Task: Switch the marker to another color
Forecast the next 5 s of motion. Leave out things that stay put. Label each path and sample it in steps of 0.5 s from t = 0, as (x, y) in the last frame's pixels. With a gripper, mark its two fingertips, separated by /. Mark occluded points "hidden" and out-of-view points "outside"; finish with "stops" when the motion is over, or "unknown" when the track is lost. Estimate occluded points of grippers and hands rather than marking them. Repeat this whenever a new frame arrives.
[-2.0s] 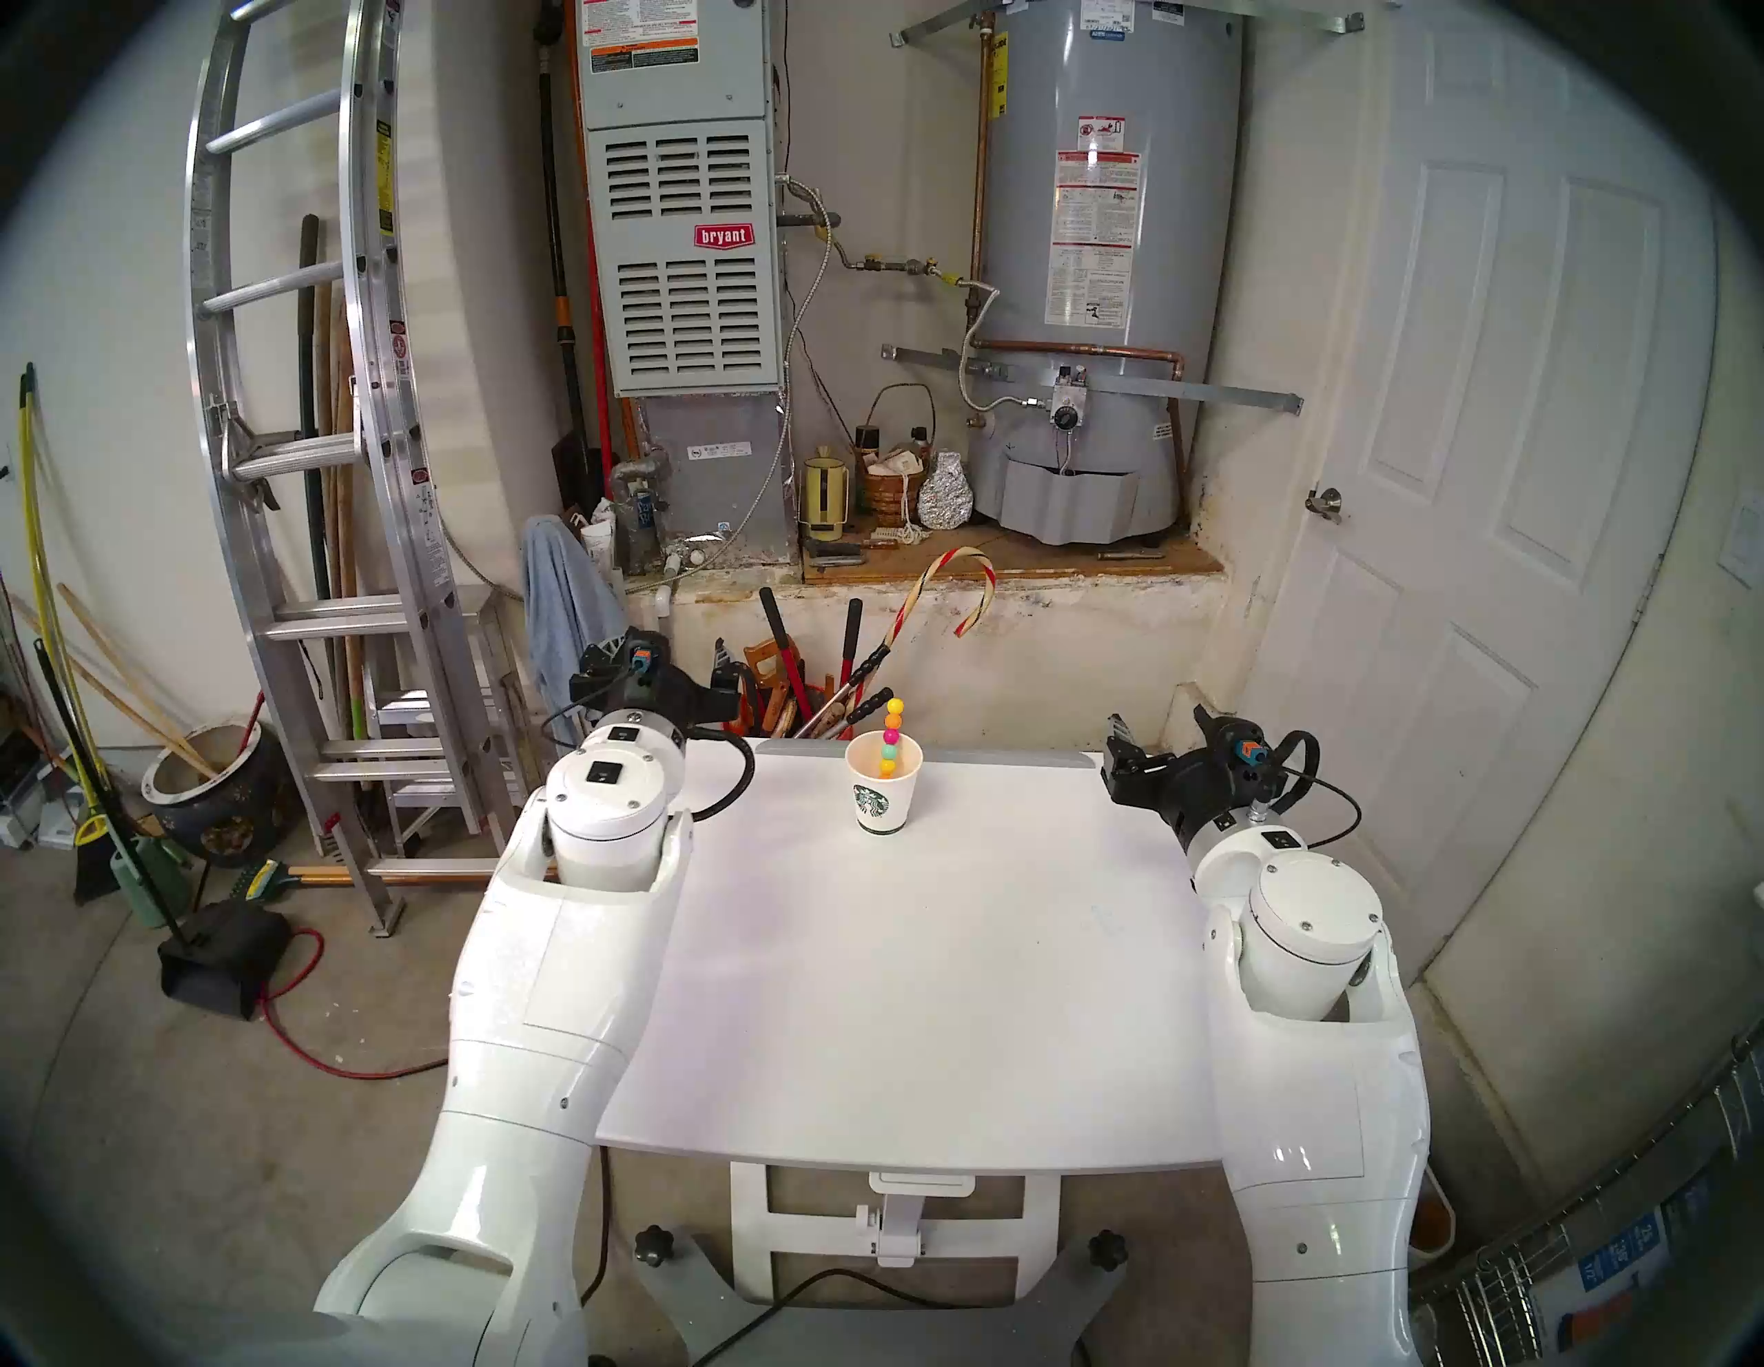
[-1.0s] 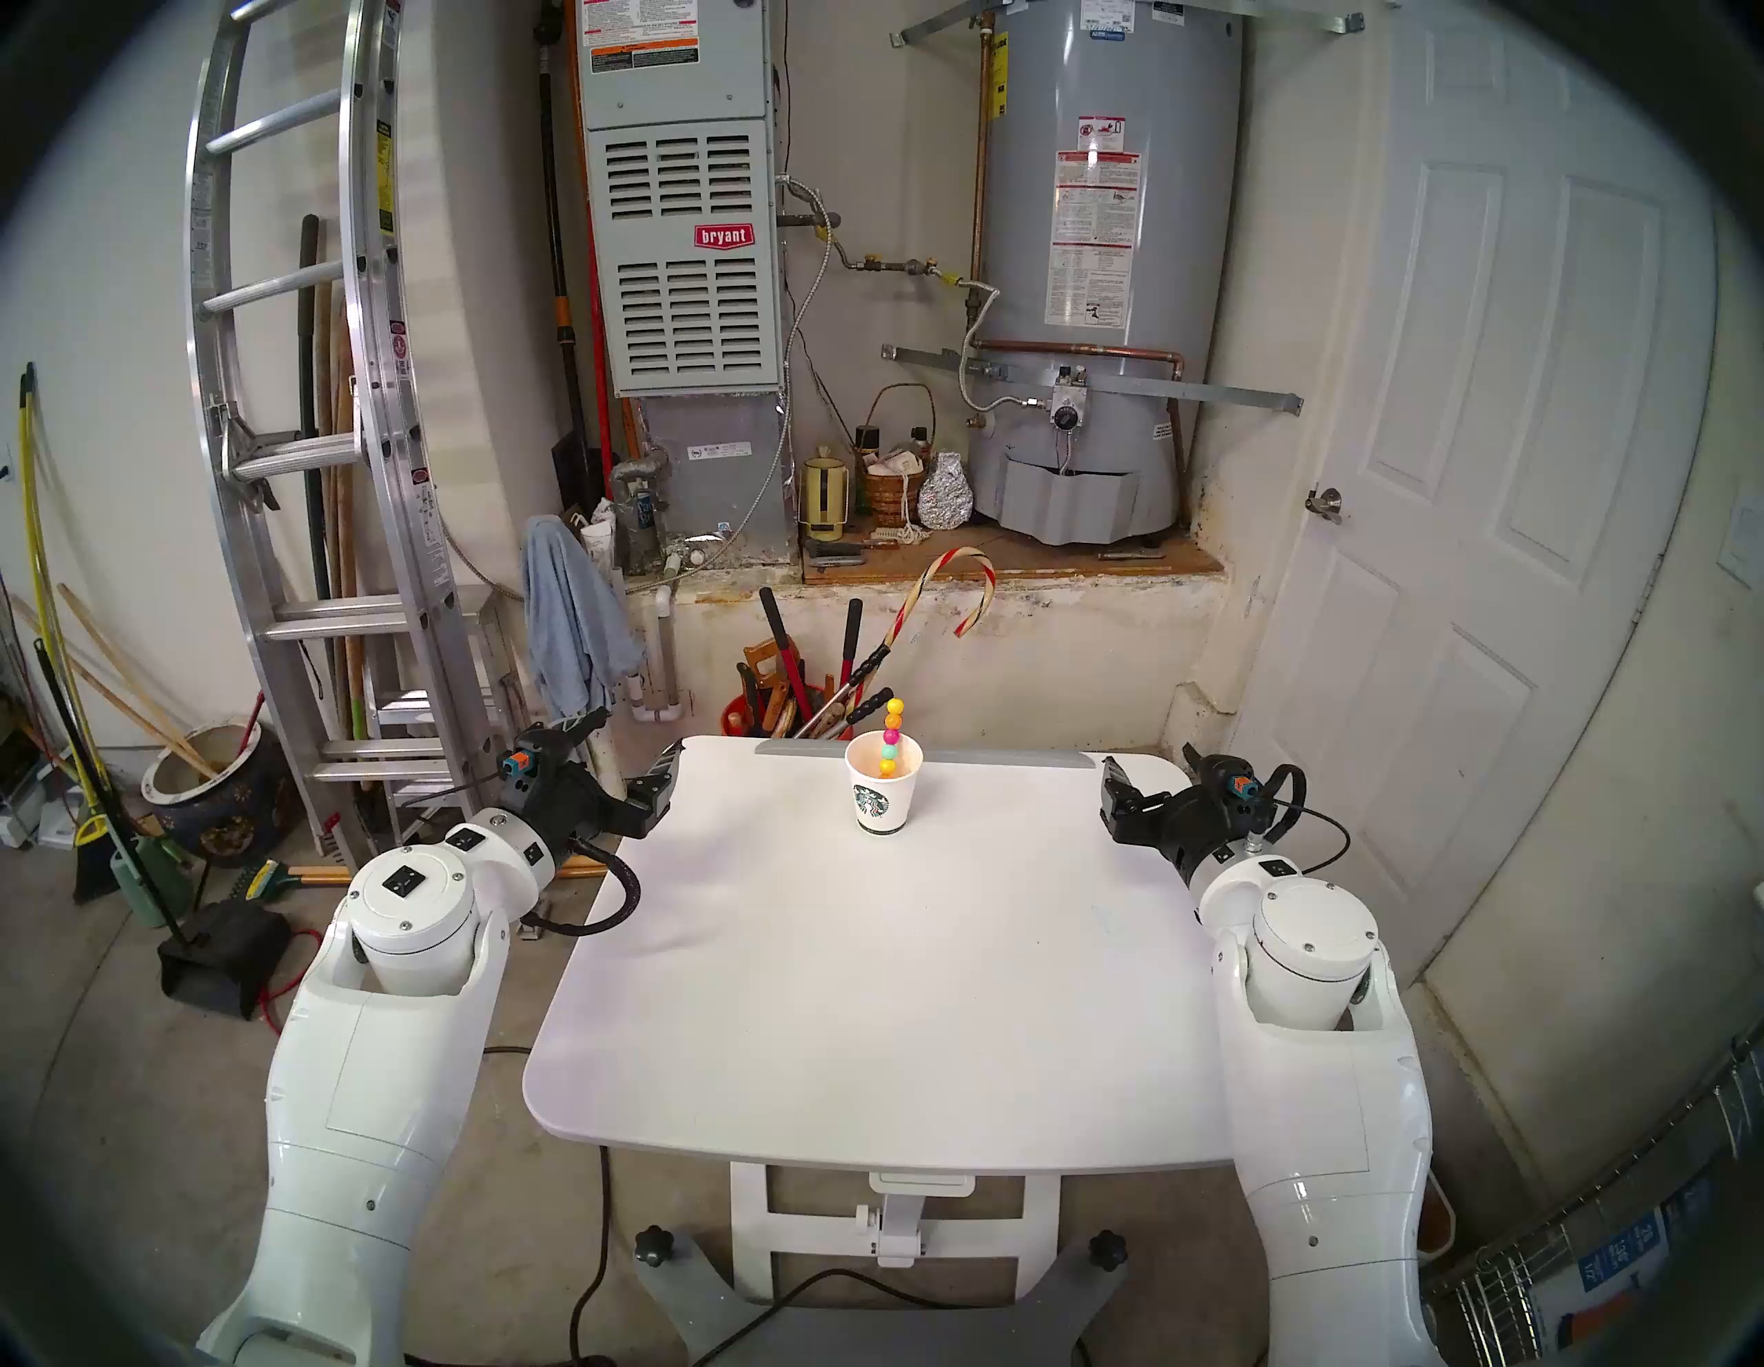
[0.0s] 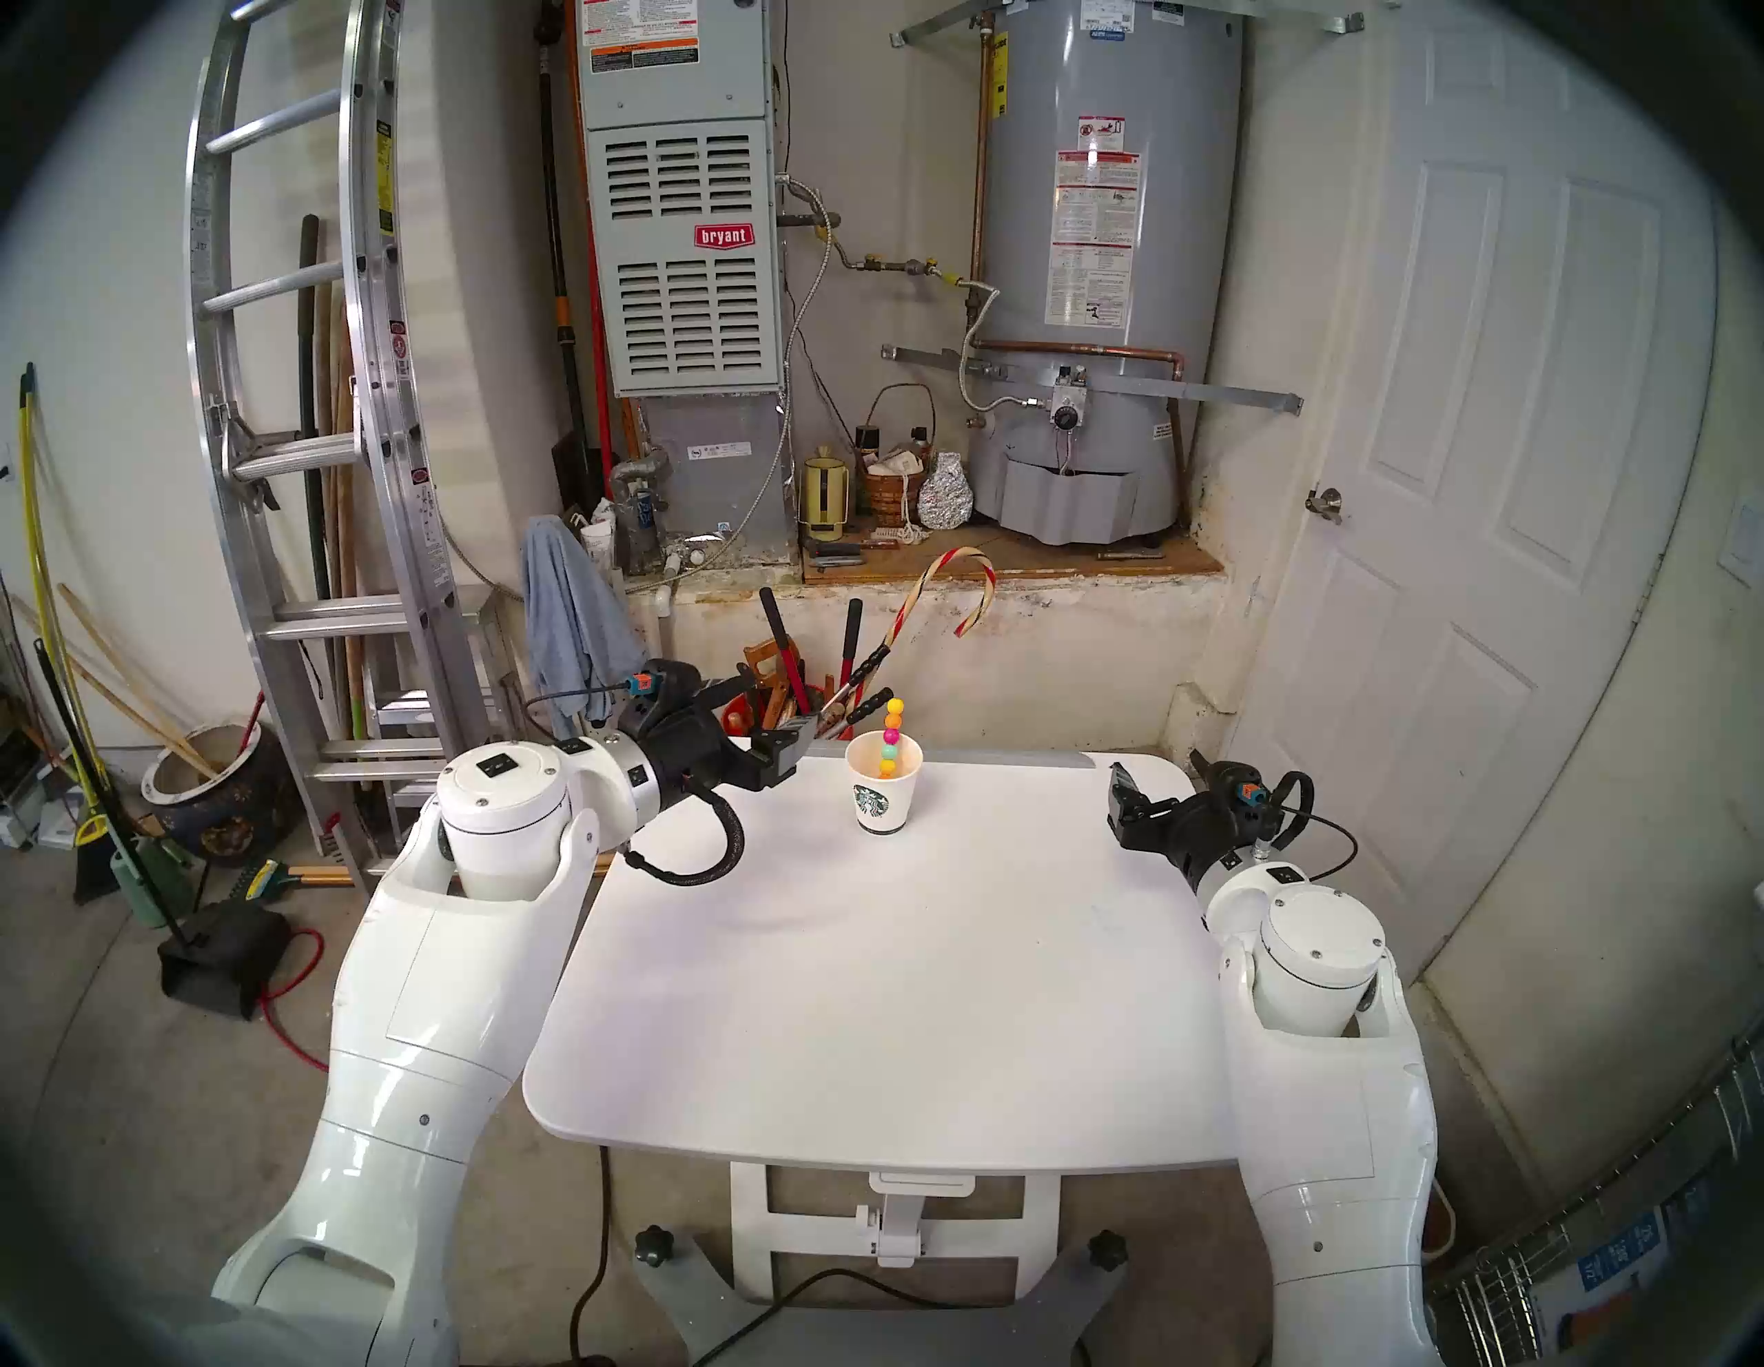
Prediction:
robot's left gripper: (755, 683)/(819, 713) (803, 693)/(863, 726) (837, 695)/(895, 732) (852, 699)/(909, 736) (866, 712)/(921, 751) (874, 697)/(930, 736) (881, 700)/(923, 729) (887, 706)/(919, 729) (895, 710)/(914, 723) (906, 719)/(918, 727) (909, 718)/(910, 720)
robot's right gripper: (1193, 758)/(1118, 764) (1195, 760)/(1119, 766) (1197, 770)/(1121, 775) (1207, 777)/(1130, 781) (1214, 787)/(1137, 790) (1222, 798)/(1144, 801) stops

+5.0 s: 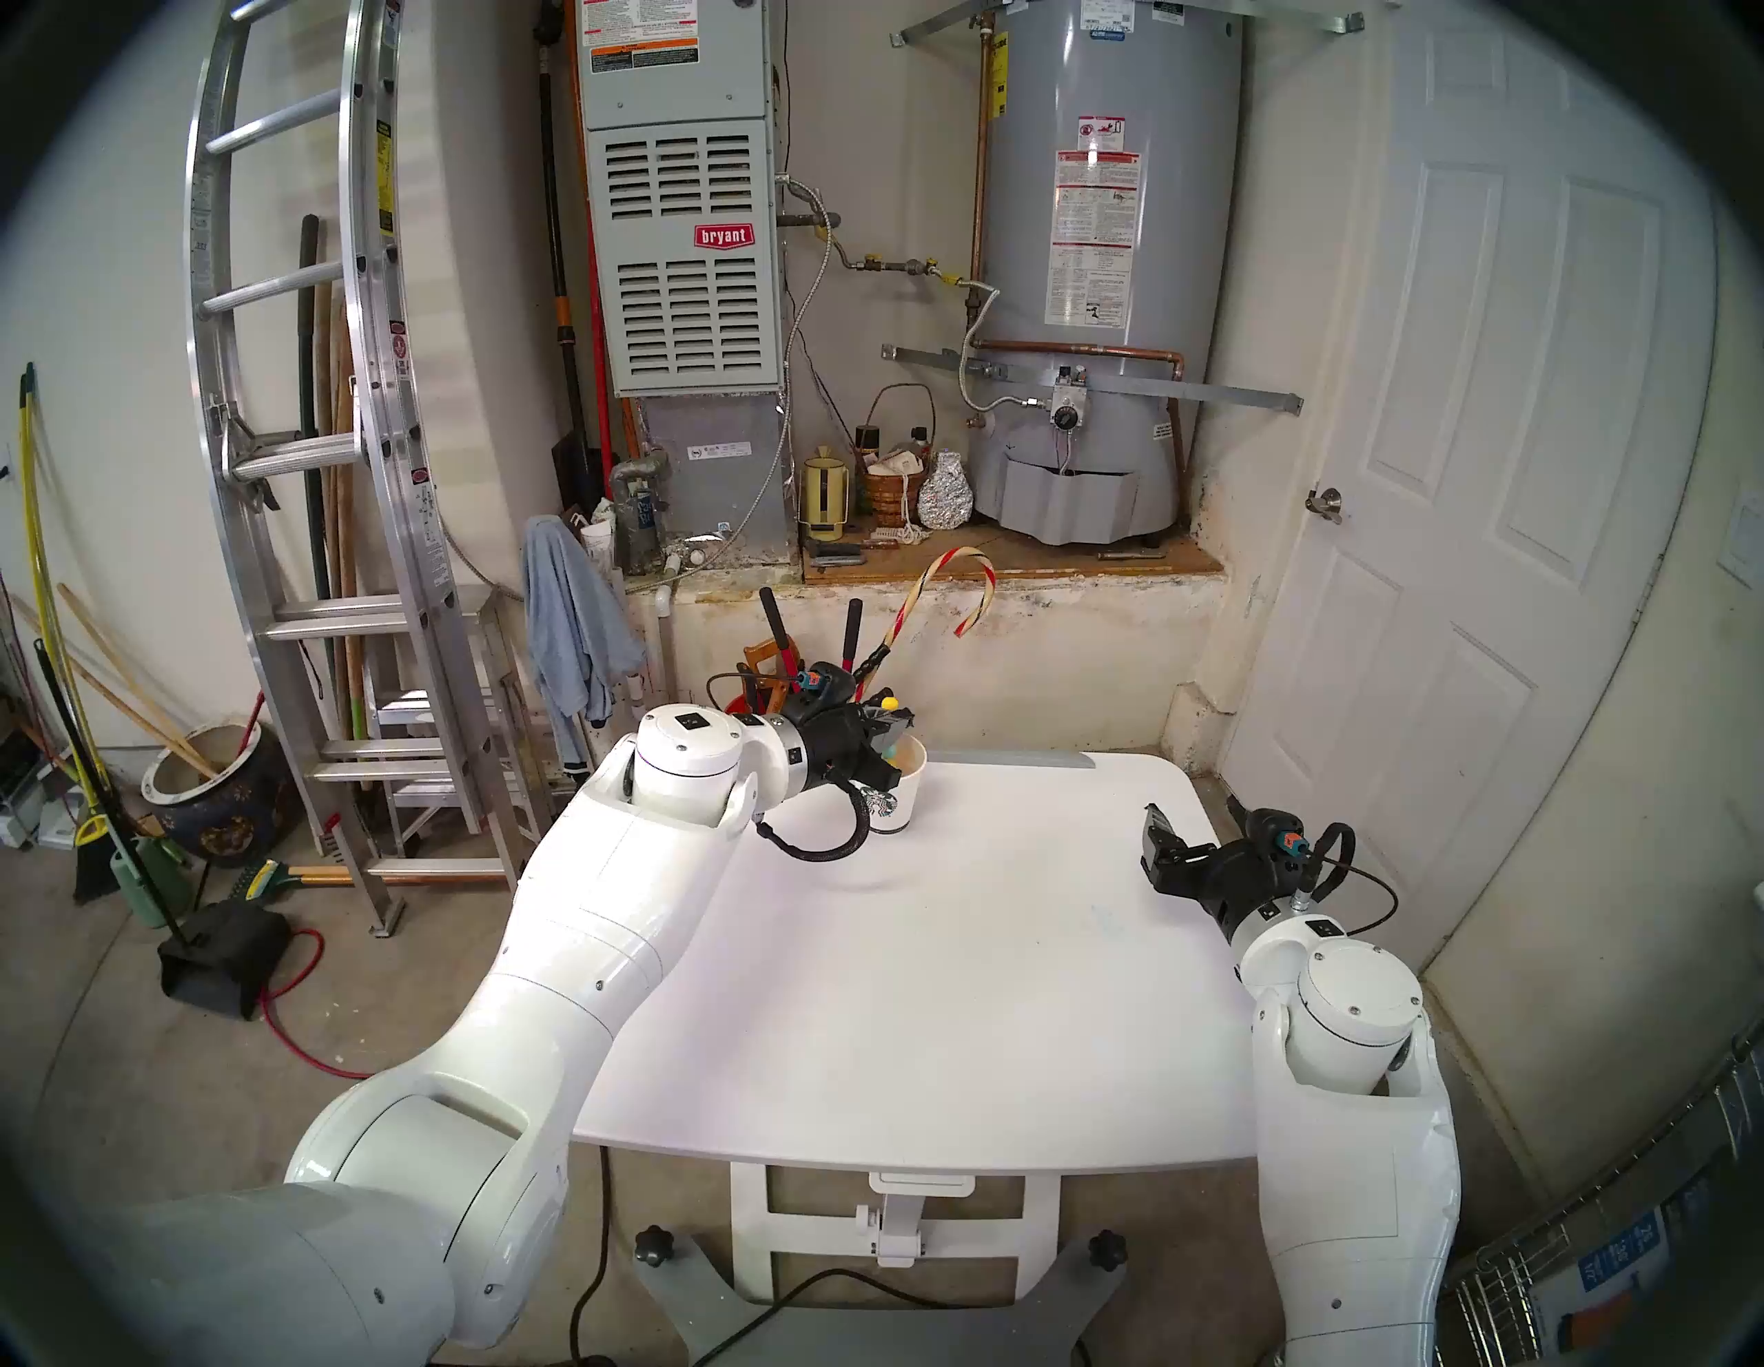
multicolored stackable marker: (887, 766) (887, 765) (887, 763) (887, 763) (887, 763) (887, 763) (886, 762) (885, 761) hidden hidden (856, 693)
yellow-orange marker segment: (887, 711) (889, 711) (890, 711) (890, 711) (890, 711) (890, 711) (892, 711) (897, 710) (900, 709) (892, 685) (868, 632)
robot's left gripper: (909, 718)/(910, 720) (911, 709)/(912, 711) (896, 683)/(898, 685) (862, 654)/(866, 656) (855, 659)/(911, 694) (867, 695)/(917, 729) (881, 704)/(913, 723) (903, 698)/(923, 711) (912, 698)/(927, 708) (901, 684)/(911, 690) (886, 620)/(896, 625)

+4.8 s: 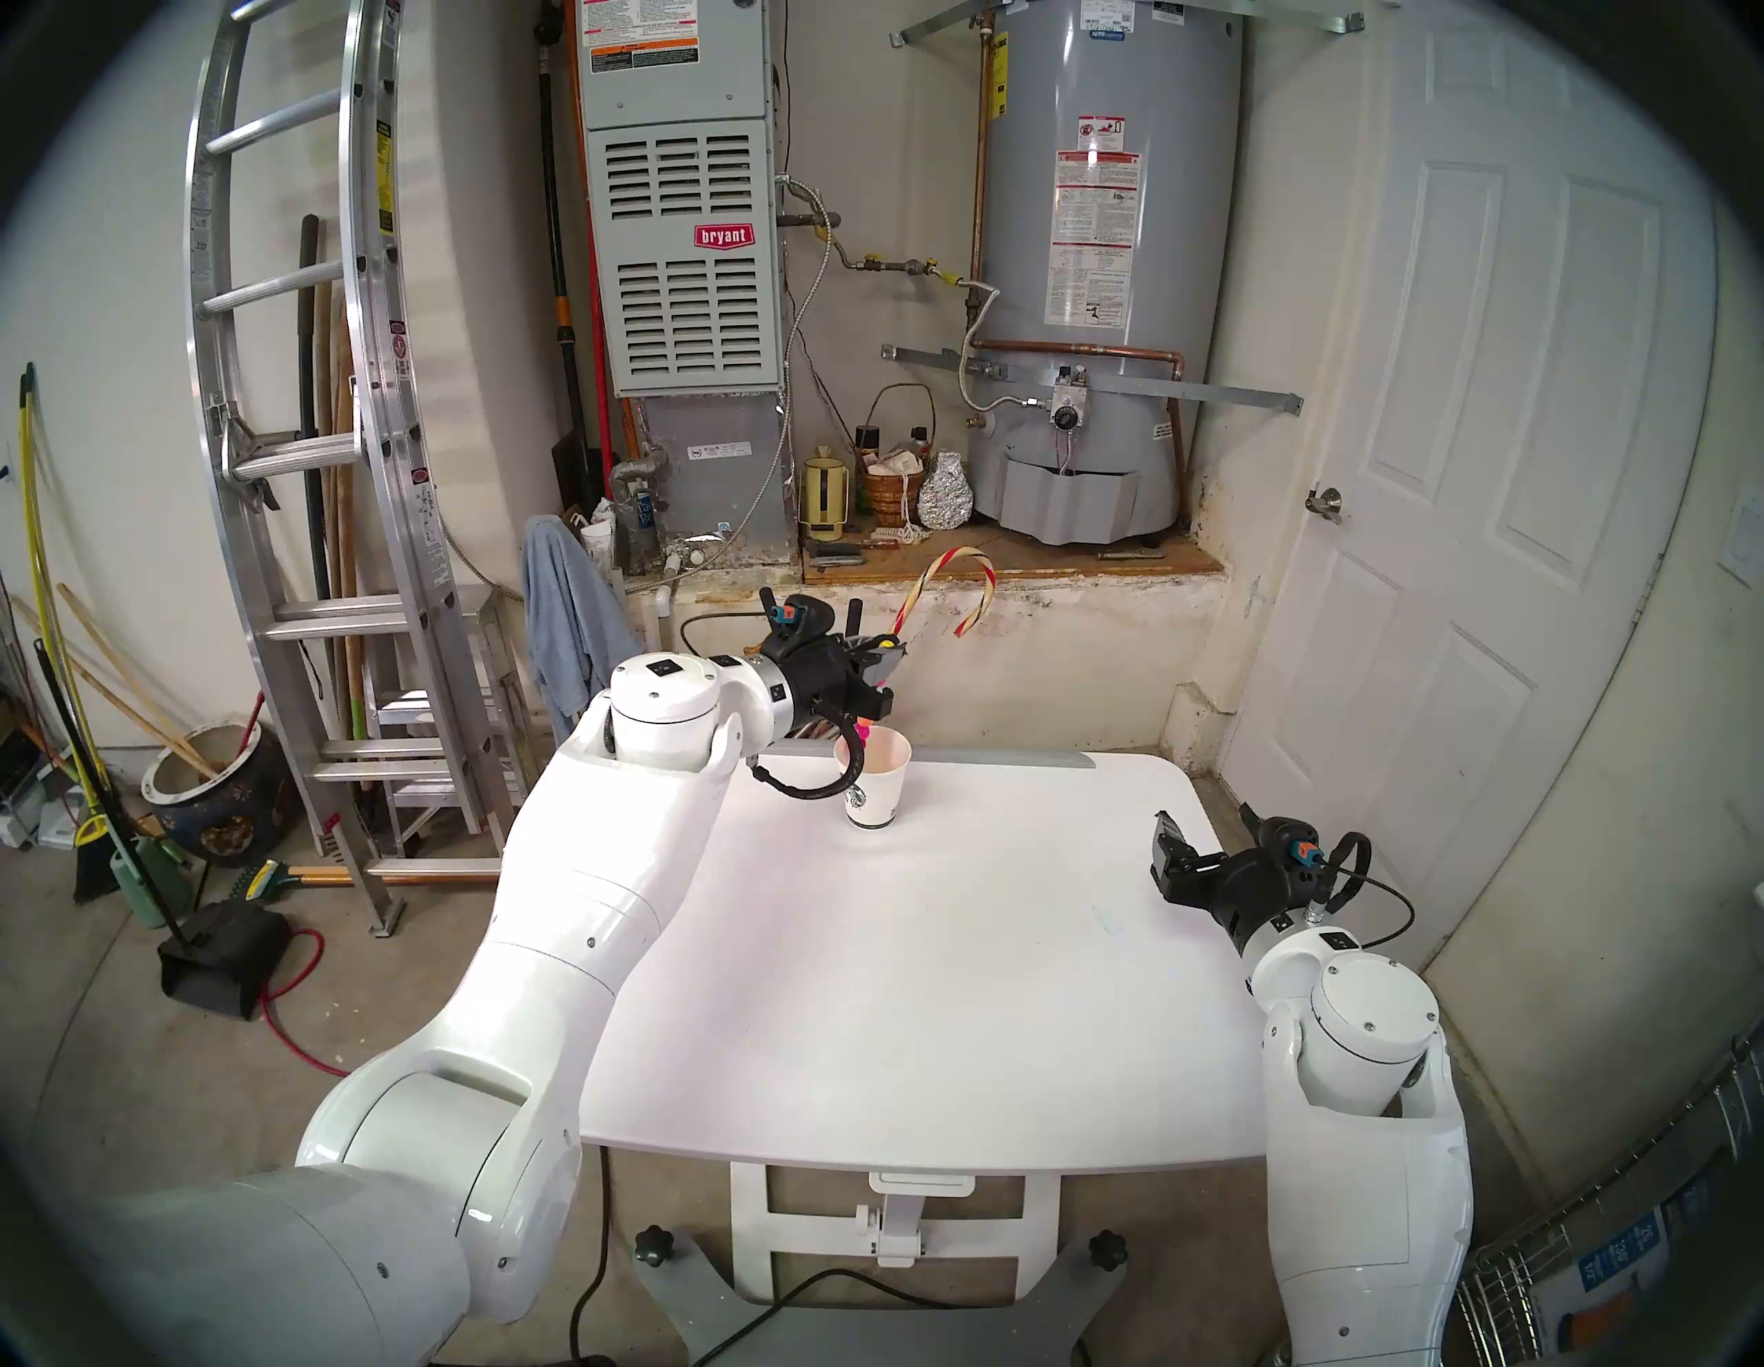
multicolored stackable marker: (868, 711) (837, 666) (817, 634) (816, 630) (820, 634) (830, 640) (838, 645) stops
yellow-orange marker segment: (882, 653) (846, 601) (820, 565) (816, 560) (820, 563) (830, 570) (838, 576) stops
robot's left gripper: (895, 642)/(905, 647) (854, 584)/(865, 588) (832, 542)/(843, 546) (827, 535)/(838, 538) (834, 544)/(845, 547) (847, 553)/(858, 556) (848, 559)/(860, 563) stops
robot's right gripper: (1241, 812)/(1162, 813) (1222, 774)/(1144, 778) (1115, 690)/(1040, 710) (973, 665)/(905, 702) (891, 665)/(829, 708) (861, 642)/(800, 691) (861, 627)/(799, 677) (859, 627)/(797, 675) (852, 625)/(792, 671) (830, 640)/(808, 657) (836, 636)/(801, 662)

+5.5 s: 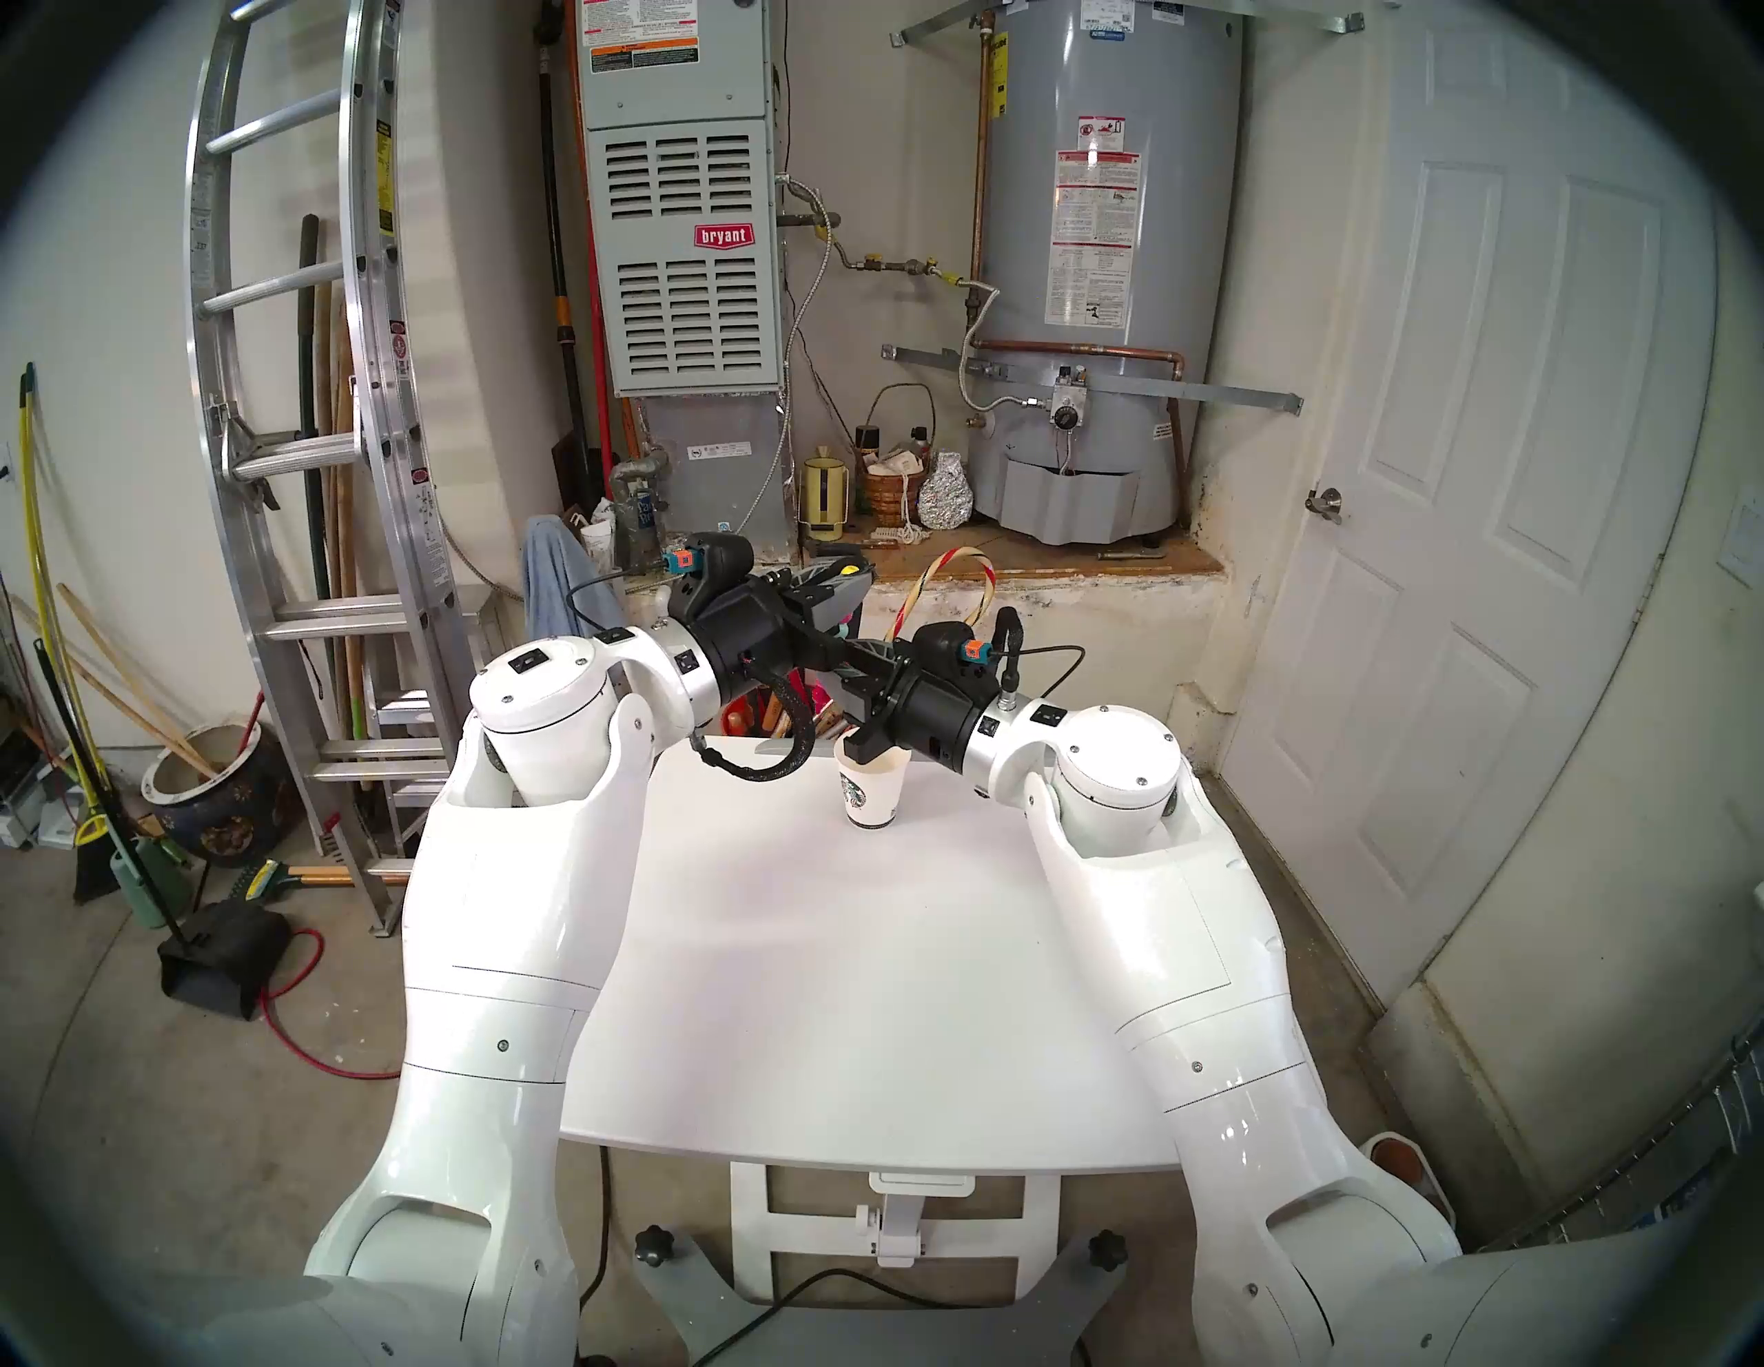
multicolored stackable marker: (846, 653) (839, 644) (894, 625) (965, 604) (944, 557) (938, 551) (930, 558) (904, 565) (883, 558) (862, 572) (856, 573)
yellow-orange marker segment: (849, 582) (835, 568) (796, 572) (750, 582) (782, 643) (789, 654) (794, 654) (801, 628) (809, 618) stops
robot's left gripper: (863, 566)/(874, 570) (851, 557)/(862, 560) (794, 461)/(805, 462) (760, 567)/(770, 570) (795, 629)/(805, 634) (797, 636)/(807, 642) (806, 641)/(816, 647) (810, 603)/(821, 610) (819, 599)/(830, 606) stops
robot's right gripper: (824, 642)/(804, 658) (819, 646)/(813, 651) (849, 664)/(843, 668) (961, 581)/(954, 584) (935, 528)/(928, 530) (938, 529)/(931, 531) (932, 536)/(925, 537) (899, 545)/(891, 547) (878, 530)/(871, 533) (849, 555)/(842, 559) (848, 544)/(841, 547)

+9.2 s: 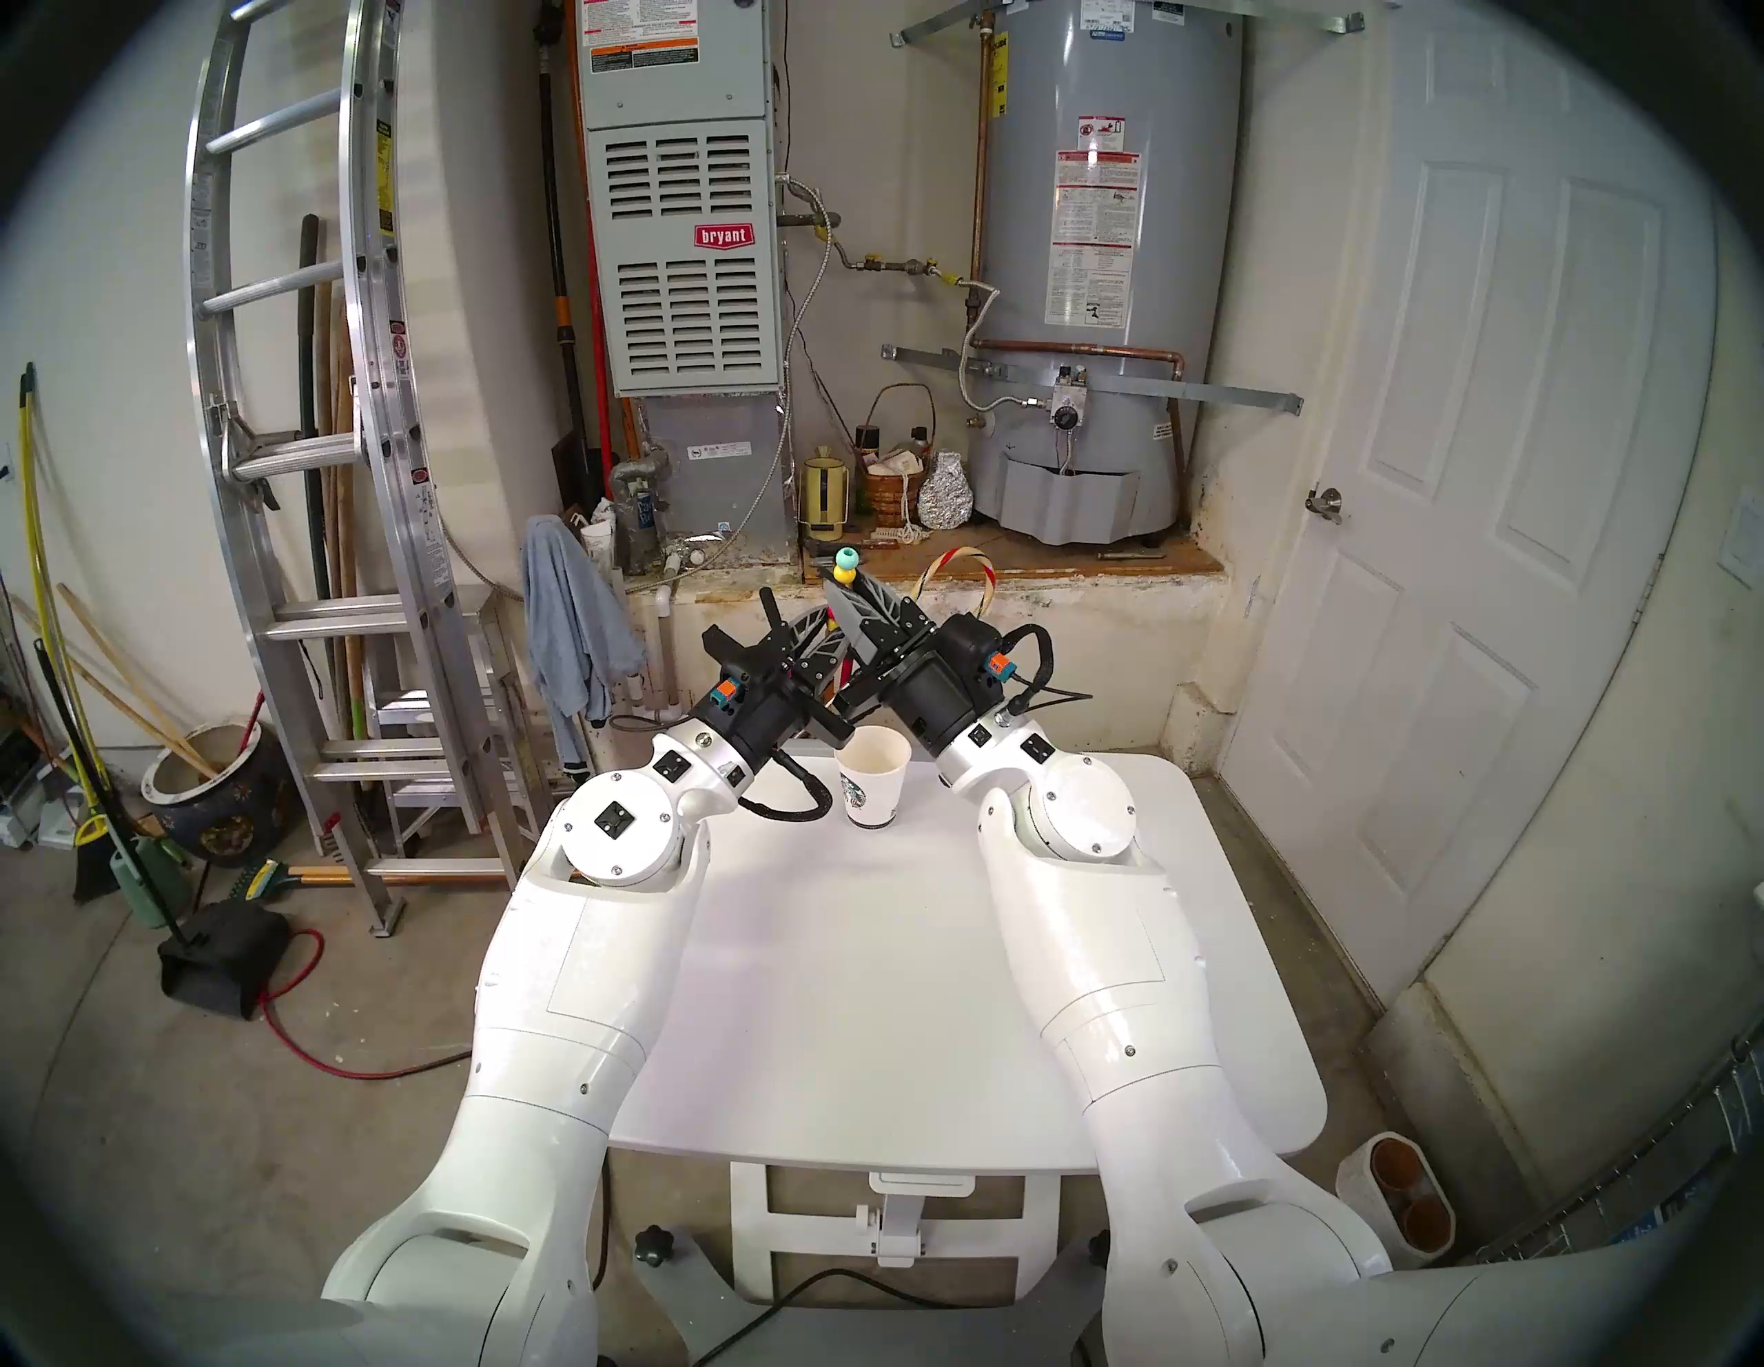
multicolored stackable marker: (835, 587) (866, 579) (897, 570) (911, 578) (901, 611) (879, 672) (875, 705) (870, 722) (867, 736) (865, 752) (865, 761)
yellow-orange marker segment: (824, 628) (852, 619) (879, 609) (893, 617) (886, 652) (868, 717) (868, 749) (865, 764) (863, 772) hidden hidden
robot's left gripper: (847, 601)/(857, 608) (839, 585)/(861, 600) (820, 595)/(853, 622) (709, 582)/(763, 615) (665, 569)/(743, 603) stops
robot's right gripper: (831, 567)/(824, 571) (830, 570)/(825, 573) (852, 556)/(846, 559) (941, 537)/(936, 539) (902, 577)/(897, 580) (873, 639)/(868, 642) (870, 670)/(865, 673) (860, 696)/(856, 698) (860, 697)/(856, 700) (860, 719)/(855, 721) (863, 726)/(850, 733)

